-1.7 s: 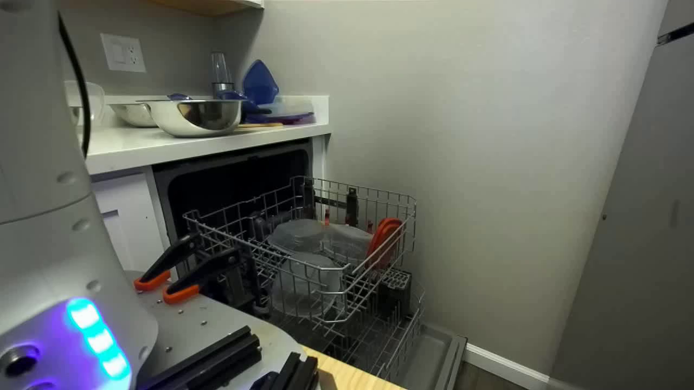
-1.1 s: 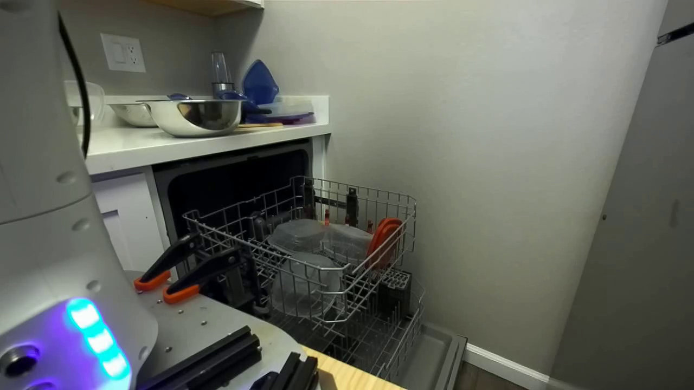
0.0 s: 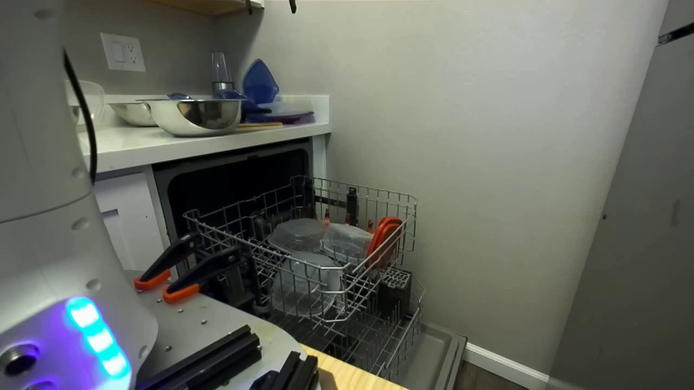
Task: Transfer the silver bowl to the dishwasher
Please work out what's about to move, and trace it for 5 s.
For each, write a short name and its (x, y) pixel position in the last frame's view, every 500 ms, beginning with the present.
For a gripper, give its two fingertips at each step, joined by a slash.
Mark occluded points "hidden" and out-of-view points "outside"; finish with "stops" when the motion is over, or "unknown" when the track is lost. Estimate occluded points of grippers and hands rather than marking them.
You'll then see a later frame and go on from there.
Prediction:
large silver bowl: (194, 116) (194, 116) (194, 116) (194, 116) (194, 116) (194, 116) (194, 116) (194, 116) (195, 115) (199, 110) (218, 95)
gripper: (293, 11)/(254, 14) (280, 33)/(244, 32) (264, 50)/(228, 39) (263, 49)/(227, 38) (242, 75)/(209, 66) (252, 83)/(221, 78) (255, 99)/(225, 94) (254, 116)/(231, 111) (249, 113)/(240, 111) (246, 108)/(244, 107) (263, 85)/(261, 85)

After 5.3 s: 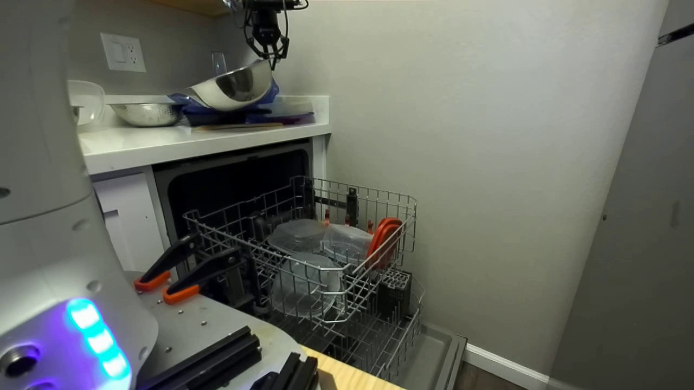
large silver bowl: (232, 85) (251, 75) (264, 65) (265, 80) (272, 106) (281, 120) (285, 132) (299, 143) (296, 161) (292, 177) (301, 186)
gripper: (274, 72)/(273, 72) (291, 56)/(289, 56) (298, 37)/(297, 39) (302, 63)/(300, 64) (318, 99)/(316, 99) (330, 117)/(328, 117) (329, 129)/(327, 129) (344, 135)/(342, 135) (342, 153)/(340, 153) (330, 176)/(328, 176) (344, 179)/(342, 179)

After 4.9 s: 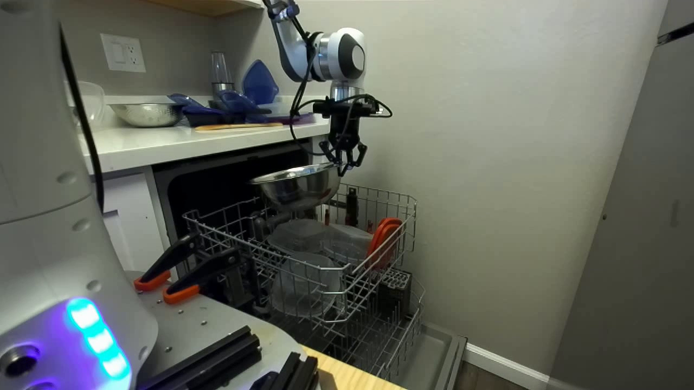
large silver bowl: (298, 185) (315, 195) (321, 210) (333, 219) stops
gripper: (342, 179)/(340, 179) (356, 185)/(354, 185) (362, 187)/(351, 187) (373, 178)/(349, 181) (381, 153)/(353, 157) (355, 143)/(328, 145) (329, 151)/(302, 150) (305, 149)/(279, 148) (300, 155)/(275, 153) (300, 154)/(275, 152) (308, 174)/(285, 172)

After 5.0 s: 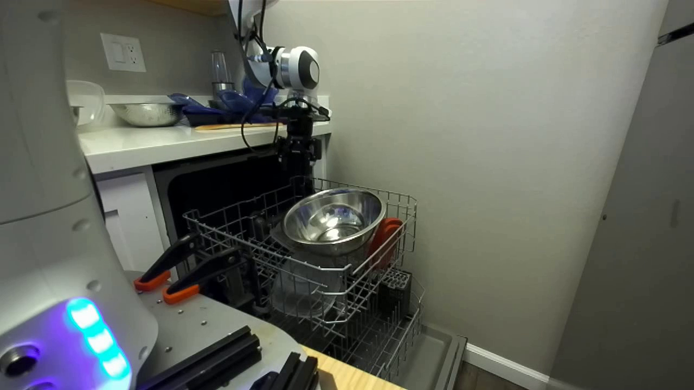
large silver bowl: (335, 221) (335, 221) (335, 221) (336, 220) (337, 219) (337, 212) (339, 207) (342, 184) (346, 160) (339, 166) (331, 171)
gripper: (308, 174)/(285, 172) (313, 187)/(294, 184) (315, 189)/(299, 189) (322, 203)/(310, 202) (329, 193)/(324, 194) (329, 172)/(328, 173) (331, 167)/(330, 168) (338, 136)/(338, 137) (344, 110)/(344, 111) (341, 122)/(341, 122) (340, 135)/(340, 134)

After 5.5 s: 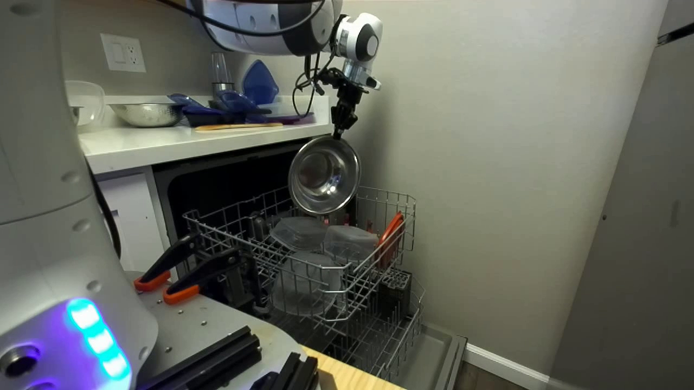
large silver bowl: (324, 175) (325, 174) (323, 172) (310, 163) (300, 161) (302, 173) (308, 189) (314, 206) (315, 209) stops
gripper: (337, 140)/(336, 140) (339, 141)/(339, 140) (341, 139)/(340, 139) (334, 136)/(333, 136) (317, 132)/(317, 131) (320, 148)/(320, 147) (328, 166)/(327, 166) (338, 175)/(335, 173) (352, 180)/(339, 174) (353, 179)/(331, 171) (352, 178)/(329, 170)

